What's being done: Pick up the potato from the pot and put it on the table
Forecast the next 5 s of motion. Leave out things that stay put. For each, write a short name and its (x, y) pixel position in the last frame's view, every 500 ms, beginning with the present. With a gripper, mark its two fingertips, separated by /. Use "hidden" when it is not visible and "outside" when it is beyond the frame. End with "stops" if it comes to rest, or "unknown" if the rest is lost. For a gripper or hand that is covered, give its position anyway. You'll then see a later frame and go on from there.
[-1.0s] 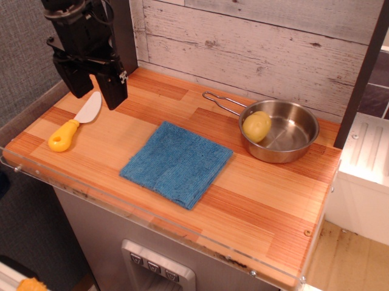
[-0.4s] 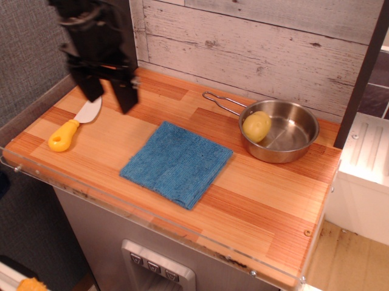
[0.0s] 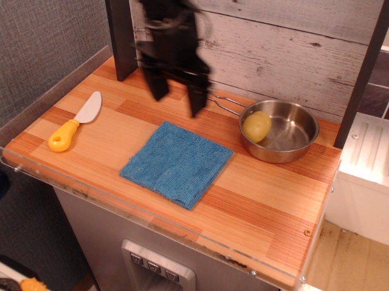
yellow potato: (257, 127) (257, 127) (257, 127) (259, 129) (259, 133) (254, 107) (181, 73) (156, 75) (146, 89) (140, 94) (148, 95)
steel pot with wire handle: (277, 130) (277, 130) (277, 130) (275, 131) (267, 133) stops
black robot gripper: (159, 99)/(194, 115) (208, 109)/(248, 123) (235, 112)/(275, 126) (245, 125)/(279, 139) (244, 138)/(272, 151) (241, 114)/(269, 124) (170, 79)/(196, 89) (146, 81)/(170, 91) (137, 95)/(159, 104) (128, 99)/(154, 110) (121, 82)/(151, 95)

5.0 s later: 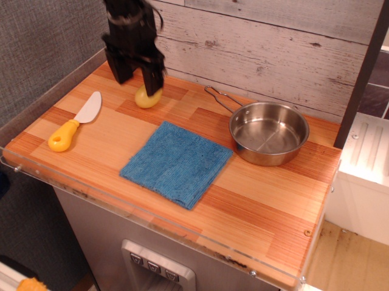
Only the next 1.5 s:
black robot gripper: (121, 82)/(151, 95) (119, 74)/(152, 87) (127, 80)/(163, 93) (119, 82)/(157, 96)

